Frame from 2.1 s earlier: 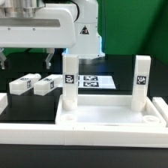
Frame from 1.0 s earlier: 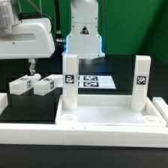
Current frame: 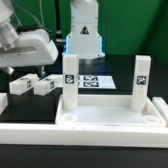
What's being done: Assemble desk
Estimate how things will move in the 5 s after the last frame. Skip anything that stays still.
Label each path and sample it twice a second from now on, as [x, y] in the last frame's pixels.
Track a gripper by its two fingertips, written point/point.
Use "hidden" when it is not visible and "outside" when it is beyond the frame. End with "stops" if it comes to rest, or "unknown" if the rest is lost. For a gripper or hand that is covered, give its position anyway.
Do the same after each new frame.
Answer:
white desk leg: [49, 84] [49, 84] [49, 84] [49, 84] [49, 84] [48, 84] [47, 83] [44, 77] [40, 71] [33, 64] [24, 65]
white desk top with attached legs: [108, 111] [108, 111] [108, 111] [108, 111] [108, 111] [109, 111] [111, 111] [113, 111] stops
gripper: [18, 78]/[40, 77] [24, 79]/[46, 78] [28, 83]/[49, 83] [30, 83]/[50, 84] [32, 86]/[52, 88] [38, 88]/[51, 89] [40, 88]/[49, 89] [36, 77]/[47, 76] [32, 75]/[43, 74] [22, 62]/[34, 60] [12, 59]/[24, 58]

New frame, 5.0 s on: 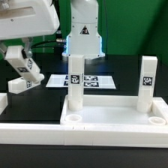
white desk leg: [24, 65] [20, 58] [23, 58] [46, 58] [87, 60] [118, 66] [150, 71] [163, 75] [163, 83] [162, 91] [162, 93]
gripper: [12, 59]/[24, 58] [12, 45]/[26, 45] [19, 42]/[33, 43] [42, 42]/[57, 42] [77, 42]/[94, 42] [113, 50]/[130, 49] [148, 52]/[165, 51] [159, 56]/outside [159, 70]/outside [158, 72]/outside [158, 78]/outside

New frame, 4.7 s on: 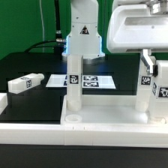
white desk leg: [162, 93] [162, 93] [162, 94] [162, 95] [162, 95] [162, 95] [162, 95] [160, 95] [159, 95] [158, 95] [161, 95]
gripper: [158, 74]/outside [158, 78]/outside [148, 78]/outside [147, 62]/outside [145, 66]/outside [148, 64]/outside [142, 72]/outside [150, 73]/outside [152, 72]/outside [153, 72]/outside [162, 71]/outside

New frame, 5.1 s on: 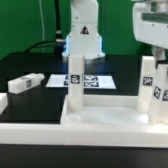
gripper: [163, 71]/outside [154, 69]/outside [149, 69]/outside [151, 72]/outside [151, 76]/outside [154, 78]/outside [158, 77]/outside [155, 77]/outside [155, 76]/[166, 80] [157, 76]/[164, 81] [156, 74]/outside

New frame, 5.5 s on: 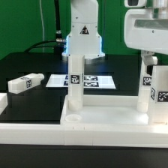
gripper: [154, 75]/outside [150, 76]/outside [147, 78]/outside [152, 79]/outside [156, 78]/outside [150, 78]/[166, 79] [153, 77]/[164, 80] [151, 76]/[166, 83] [146, 75]/outside [147, 76]/outside [147, 78]/outside

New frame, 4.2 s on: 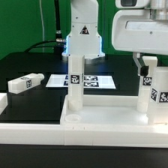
white desk leg: [161, 97] [161, 97] [161, 97] [160, 97] [158, 97] stops
gripper: [147, 76]/outside [147, 77]/outside [146, 79]/outside [155, 79]/outside [152, 78]/outside [150, 78]/[163, 81] [153, 78]/[161, 82] [147, 75]/outside [143, 76]/outside [146, 78]/outside [145, 80]/outside

